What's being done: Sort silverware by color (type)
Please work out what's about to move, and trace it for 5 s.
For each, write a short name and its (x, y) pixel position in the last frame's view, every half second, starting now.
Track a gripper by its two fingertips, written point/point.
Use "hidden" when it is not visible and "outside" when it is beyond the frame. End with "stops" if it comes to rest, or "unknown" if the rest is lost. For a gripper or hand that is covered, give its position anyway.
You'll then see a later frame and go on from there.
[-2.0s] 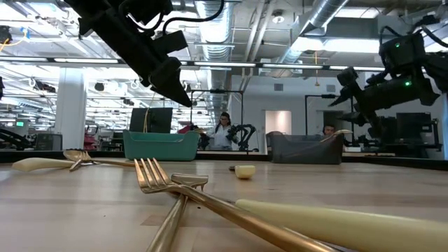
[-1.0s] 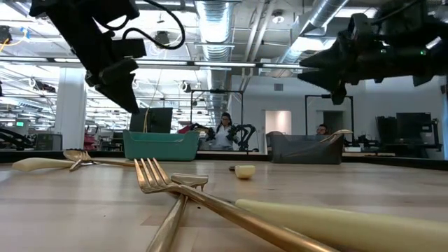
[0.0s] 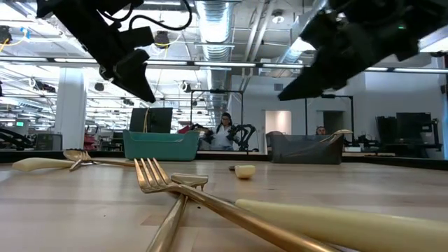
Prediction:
cream-handled knife: (242, 171) (242, 171) (240, 171) (237, 170) (237, 168) (231, 167) (230, 167) (230, 158) (229, 138) (218, 121) (219, 117)
robot's left gripper: (149, 101)/(154, 102) (150, 102)/(154, 102) (149, 102)/(153, 103) (148, 102)/(153, 103) (150, 101)/(155, 101) (160, 127)/(164, 129) (163, 124)/(167, 126) (174, 117)/(178, 118) (193, 102)/(194, 102) (196, 99)/(195, 99) (189, 108)/(187, 108)
robot's right gripper: (282, 94)/(277, 99) (292, 145)/(281, 141) (258, 159)/(241, 151) (249, 174)/(237, 169) (251, 170)/(246, 168) (242, 159)/(235, 156) (236, 163)/(232, 161) (236, 172)/(234, 171) (226, 138)/(226, 138) (216, 122)/(216, 123) (212, 116)/(212, 116)

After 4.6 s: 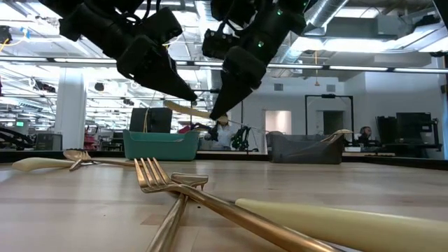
cream-handled knife: (216, 118) (220, 117) (213, 106) (207, 96) (208, 80) (213, 63) (215, 63) (210, 76) (202, 73) (194, 70) (124, 58)
robot's left gripper: (196, 99)/(195, 99) (188, 108)/(187, 109) (187, 110)/(186, 110) (185, 105)/(185, 107) (183, 71)/(185, 74) (184, 64)/(186, 66) (185, 63)/(187, 65) (197, 72)/(199, 74) (211, 71)/(214, 67) (211, 70)/(211, 70) (110, 35)/(109, 33)
robot's right gripper: (213, 118)/(214, 118) (212, 116)/(212, 116) (211, 115)/(212, 116) (221, 73)/(223, 79) (241, 48)/(243, 61) (231, 56)/(233, 68) (233, 53)/(234, 62) (232, 59)/(232, 60) (225, 46)/(225, 47) (223, 45)/(222, 49) (223, 48)/(222, 57)

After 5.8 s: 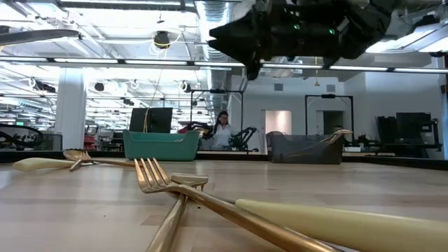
cream-handled knife: (13, 39) (8, 30) (3, 70) (5, 87) (7, 104) (9, 118) (10, 118) (10, 118) (5, 113) (3, 105) (3, 106)
robot's left gripper: outside outside outside outside outside (9, 109)/(8, 107) (55, 51)/(53, 40) (92, 100)/(94, 99) (12, 109)/(8, 105) (26, 98)/(21, 93) (32, 114)/(18, 102)
robot's right gripper: (209, 33)/(209, 44) (200, 28)/(200, 39) (201, 33)/(201, 43) (202, 36)/(201, 46) (202, 37)/(201, 47) (204, 56)/(205, 64) (204, 57)/(205, 65) (206, 62)/(207, 70) stops

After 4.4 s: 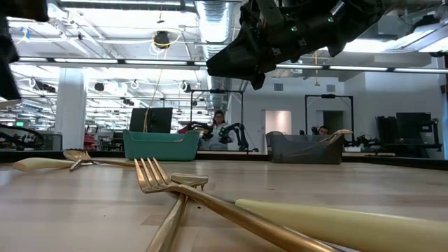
robot's left gripper: (17, 101)/(13, 96) (32, 113)/(20, 103) (33, 117)/(20, 105) (57, 100)/(56, 92) (94, 89)/(99, 85) (108, 64)/(114, 60) stops
robot's right gripper: (207, 65)/(208, 72) (207, 65)/(208, 72) (207, 65)/(208, 72) (207, 65)/(208, 73) (201, 103)/(205, 109) (150, 138)/(156, 140) (154, 129)/(159, 130) (137, 128)/(143, 130) (119, 142)/(126, 143) (124, 166)/(130, 165) (138, 179)/(139, 179)

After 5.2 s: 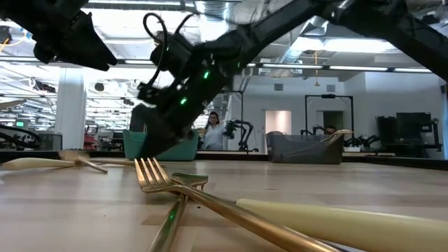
gold spoon: (96, 160) (146, 162) (146, 162) (146, 162) (155, 143) (167, 119) (178, 96) (191, 83) (208, 77) (219, 71) (223, 60)
gold fork: (85, 162) (113, 164) (113, 164) (113, 164) (118, 165) (125, 167) (132, 168) stops
cream-handled knife: (53, 164) (73, 164) (73, 164) (73, 164) (81, 164) (90, 163) (100, 163) stops
robot's left gripper: (109, 68)/(116, 63) (108, 69)/(115, 64) (107, 70)/(114, 65) (108, 69)/(114, 65) (108, 70)/(114, 65) (107, 70)/(114, 65) (108, 69)/(115, 64) (130, 79)/(138, 78) (177, 76)/(186, 74) (201, 60)/(209, 56) (214, 51)/(220, 44)
robot's right gripper: (148, 166)/(149, 166) (212, 161)/(212, 161) (190, 156)/(191, 156) (150, 146)/(156, 146) (156, 177)/(159, 175) (165, 158)/(166, 158) (179, 96)/(180, 97) (194, 81)/(194, 81) (208, 74)/(209, 74) (216, 70)/(217, 70) (222, 61)/(223, 62)

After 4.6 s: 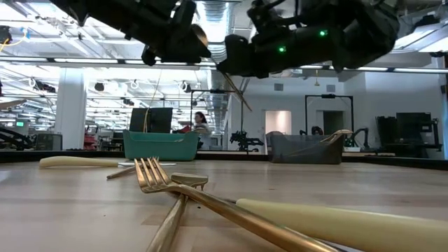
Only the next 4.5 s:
gold spoon: (221, 69) (224, 58) (219, 61) (212, 72) (203, 94) (199, 99) (221, 95) (276, 89) (306, 93) (315, 120)
robot's left gripper: (201, 60)/(210, 56) (217, 57)/(224, 50) (234, 55)/(234, 55) (224, 78)/(224, 78) (219, 95)/(219, 95) (215, 102)/(215, 102) (207, 105)/(210, 105) (186, 89)/(191, 89) (174, 93)/(179, 94) (173, 94)/(178, 95)
robot's right gripper: (219, 68)/(220, 68) (222, 58)/(223, 58) (222, 61)/(222, 61) (226, 61)/(232, 61) (226, 54)/(234, 60) (210, 67)/(215, 69) (237, 68)/(238, 69) (300, 72)/(301, 72) (326, 76)/(327, 77) (333, 101)/(335, 102)

